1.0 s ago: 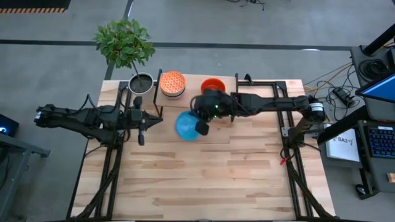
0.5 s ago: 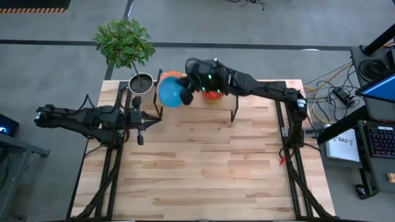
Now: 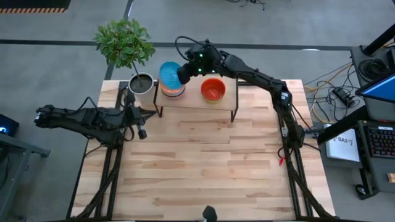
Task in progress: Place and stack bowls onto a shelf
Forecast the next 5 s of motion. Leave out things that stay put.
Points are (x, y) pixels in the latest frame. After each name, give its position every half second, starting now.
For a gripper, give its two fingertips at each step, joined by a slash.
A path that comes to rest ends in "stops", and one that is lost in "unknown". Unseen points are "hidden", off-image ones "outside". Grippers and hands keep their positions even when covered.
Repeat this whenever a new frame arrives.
robot's left gripper: (156, 111)/(156, 111) (156, 111)/(156, 111) (156, 111)/(156, 111) (156, 111)/(156, 111) (153, 118)/(153, 118) (143, 118)/(143, 118) (147, 121)/(147, 121) (152, 125)/(152, 125) (150, 132)/(150, 132) (155, 134)/(155, 134) (157, 135)/(157, 135)
robot's right gripper: (179, 68)/(179, 68) (181, 69)/(181, 69) (181, 69)/(184, 67) (179, 67)/(183, 64) (180, 94)/(180, 89) (207, 120)/(206, 117) (235, 126)/(234, 123) (252, 128)/(251, 126) (252, 140)/(251, 138) stops

